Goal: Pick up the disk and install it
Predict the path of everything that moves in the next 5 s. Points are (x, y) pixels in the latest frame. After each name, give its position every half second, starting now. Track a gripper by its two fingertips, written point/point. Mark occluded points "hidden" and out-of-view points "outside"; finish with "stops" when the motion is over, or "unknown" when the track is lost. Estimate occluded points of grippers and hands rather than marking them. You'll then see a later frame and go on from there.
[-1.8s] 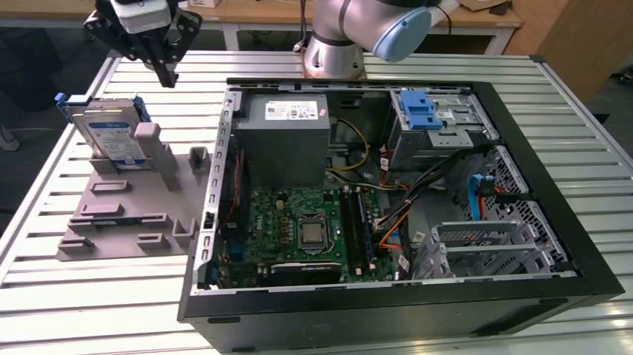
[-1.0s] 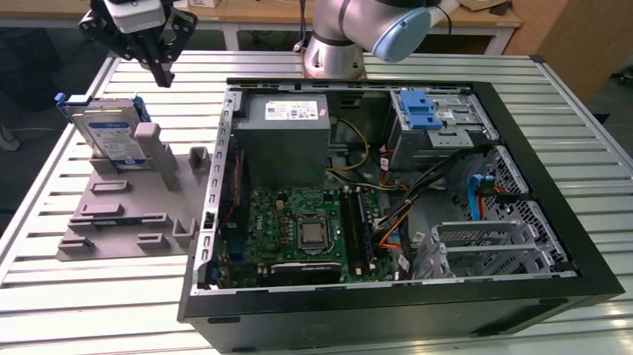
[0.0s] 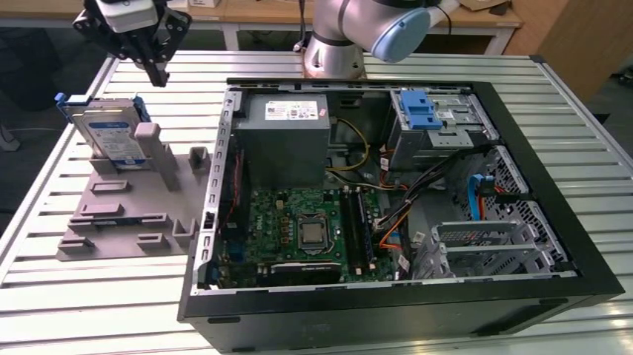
gripper: (164, 85)/(164, 85) (162, 85)/(161, 85) (159, 85)/(159, 85) (157, 85)/(156, 85) (154, 84)/(154, 84) (152, 84)/(151, 84) (149, 84)/(149, 84) (147, 84)/(146, 84) (144, 84)/(144, 84) stops

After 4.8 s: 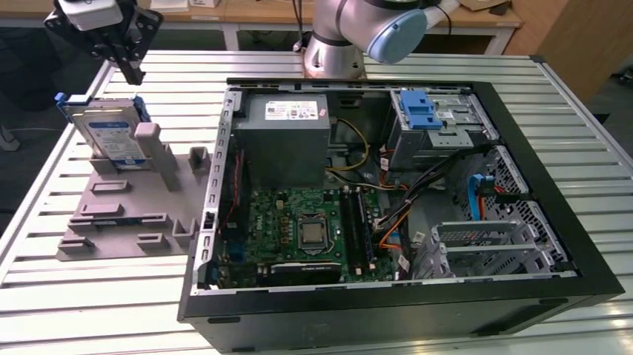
gripper: (140, 84)/(140, 84) (139, 84)/(139, 84) (139, 84)/(138, 84) (135, 84)/(135, 84) (128, 84)/(128, 84) (124, 84)/(124, 84) stops

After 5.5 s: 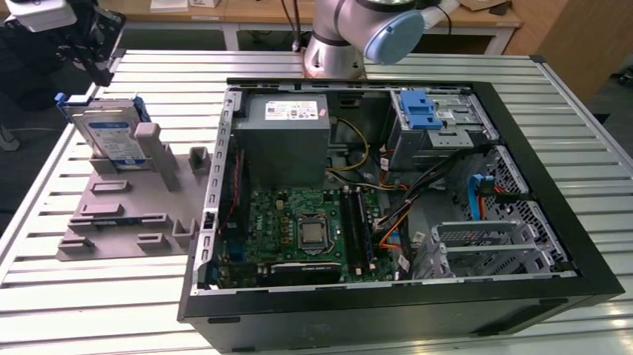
gripper: (108, 85)/(108, 85) (106, 85)/(106, 85) (99, 86)/(99, 86) (84, 86)/(84, 86) (76, 86)/(75, 86) stops

